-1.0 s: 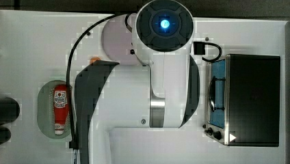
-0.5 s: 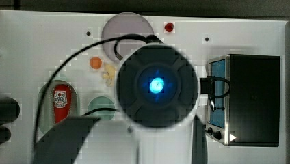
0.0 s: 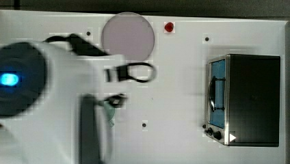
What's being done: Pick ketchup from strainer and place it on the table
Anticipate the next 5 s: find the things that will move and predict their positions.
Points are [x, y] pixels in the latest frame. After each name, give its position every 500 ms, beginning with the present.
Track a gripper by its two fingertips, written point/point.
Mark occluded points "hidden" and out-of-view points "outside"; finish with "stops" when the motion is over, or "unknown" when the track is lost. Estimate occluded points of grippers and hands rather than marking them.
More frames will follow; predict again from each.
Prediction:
red ketchup bottle: hidden [62, 107] [62, 107] [62, 107] [62, 107] hidden hidden [77, 103] [105, 89] [134, 76] [150, 68]
gripper: [114, 95]/[85, 77] [63, 107]/[36, 101] [47, 108]/[21, 106] [65, 111]/[43, 109] [71, 111]/[51, 110] [69, 102]/[50, 100] [67, 102]/[53, 101] [61, 106]/[46, 102] [55, 94]/[37, 90] [120, 65]/[103, 60] [190, 74]/[176, 67]

